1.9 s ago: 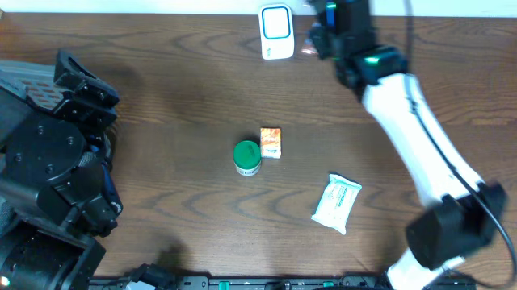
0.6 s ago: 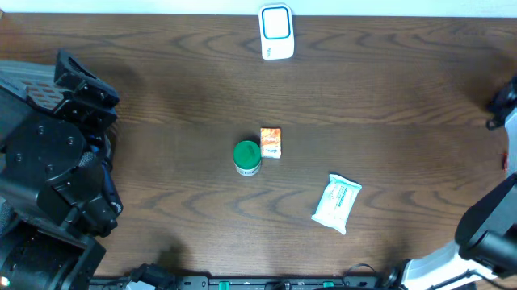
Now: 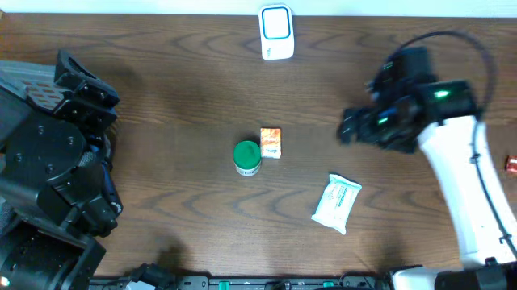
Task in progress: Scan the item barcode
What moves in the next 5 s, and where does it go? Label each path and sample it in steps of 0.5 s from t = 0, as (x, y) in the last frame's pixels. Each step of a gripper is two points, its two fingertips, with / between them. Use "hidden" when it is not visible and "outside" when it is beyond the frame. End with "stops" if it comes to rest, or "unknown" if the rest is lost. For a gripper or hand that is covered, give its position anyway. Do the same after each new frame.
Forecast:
pale blue wipes pack: (336, 203) (336, 203) (335, 202) (329, 193) (324, 149) (357, 105) (333, 123) (311, 137) (300, 135) stops
robot's right gripper: (330, 140)/(371, 145) (321, 187)/(355, 200) (335, 184)/(355, 195) (335, 179)/(336, 179) (327, 126)/(328, 126) (380, 91)/(382, 92) (356, 115)/(357, 116) (288, 143)/(311, 142) (280, 144)/(310, 143) (295, 125)/(330, 112) (311, 117)/(311, 117)

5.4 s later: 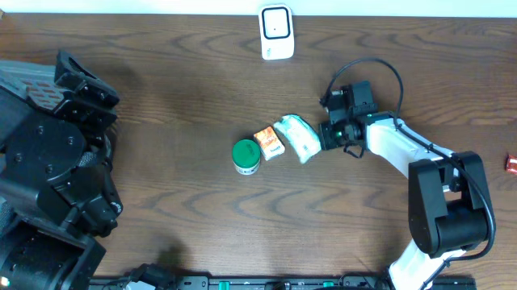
pale blue wipes pack: (298, 138) (295, 139) (295, 141) (295, 141) (295, 140) (294, 140) (293, 139) (293, 139) (293, 144) (292, 150) (299, 141)
robot's right gripper: (321, 138)/(321, 138) (293, 161)/(307, 160) (305, 125)/(329, 122) (296, 132)/(314, 123) (301, 138)/(302, 138) (304, 135)/(304, 135) (294, 112)/(318, 106) (288, 127)/(306, 118) (284, 149)/(296, 134) (287, 143)/(287, 142) (298, 137)/(298, 136)

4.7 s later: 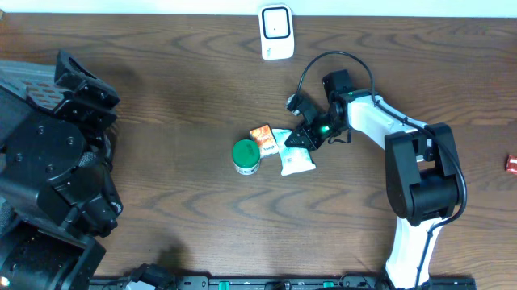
pale blue wipes pack: (293, 151) (303, 135) (309, 71) hidden hidden hidden (254, 44) (277, 43) (296, 35) hidden (508, 149)
robot's right gripper: (289, 143)/(289, 142) (299, 122)/(300, 122) (311, 49)/(312, 48) outside outside (259, 24)/(259, 23) (245, 48)/(245, 47) (261, 56)/(261, 55) (347, 14)/(347, 13) (501, 85)/(503, 84) (507, 134)/outside

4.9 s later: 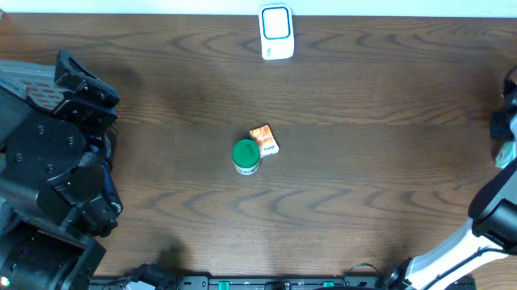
robot's right gripper: (515, 132)/outside (447, 77)/(490, 83) (286, 97)/(317, 108) (242, 151)/(281, 161) (228, 147)/(266, 158) (224, 154)/(257, 164) (235, 163)/(257, 169) (220, 142)/(246, 145) (255, 53)/(281, 54) outside (264, 6)/(287, 3)

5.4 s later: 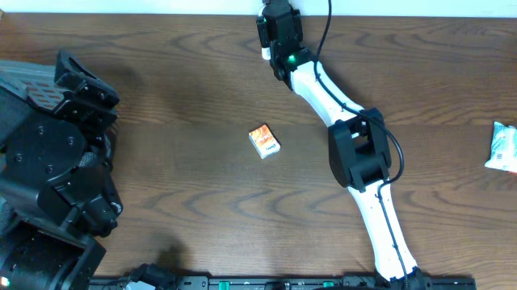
white jar with green lid: hidden hidden (288, 10) hidden hidden (482, 140) stops
robot's right gripper: (267, 15)/(289, 11) (271, 13)/(293, 9) (284, 28)/(305, 20) (388, 40)/(415, 36) (461, 100)/(482, 115) (470, 126)/(492, 158) (473, 28)/(499, 68) (294, 59)/(325, 87) (279, 100)/(285, 100) (292, 138)/(292, 138) (249, 160)/(249, 160)

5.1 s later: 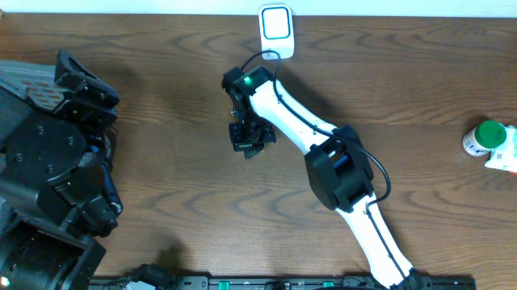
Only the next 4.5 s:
orange and white tissue pack: hidden (250, 139) (250, 139) (250, 139) (250, 139) (253, 139) (268, 121) (288, 90) (309, 60) hidden
robot's right gripper: (247, 157)/(247, 157) (222, 138)/(259, 133) (232, 119)/(269, 117) (233, 124)/(269, 125) (234, 132)/(269, 132) (240, 137)/(265, 138) (256, 120)/(279, 121) (273, 72)/(300, 75) (299, 40)/(328, 44) outside

